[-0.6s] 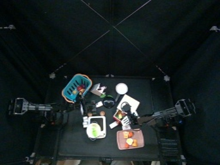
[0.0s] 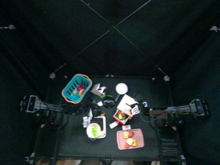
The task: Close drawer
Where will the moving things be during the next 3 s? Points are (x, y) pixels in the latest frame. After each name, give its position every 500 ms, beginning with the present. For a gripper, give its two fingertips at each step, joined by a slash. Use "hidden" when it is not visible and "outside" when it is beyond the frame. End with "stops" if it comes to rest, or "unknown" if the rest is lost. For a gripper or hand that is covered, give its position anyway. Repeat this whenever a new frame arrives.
red drawer with toy food: (121, 117) (121, 117) (121, 117) (121, 117) (123, 115) (125, 112) (126, 110)
robot's left gripper: (103, 108)/(104, 114) (111, 117)/(113, 120) (115, 119)/(116, 123) (117, 119)/(119, 123) (119, 117)/(120, 121) (121, 113)/(122, 116) (122, 110)/(124, 113)
robot's right gripper: (131, 105)/(132, 104) (135, 98)/(136, 98) (133, 99)/(134, 98) stops

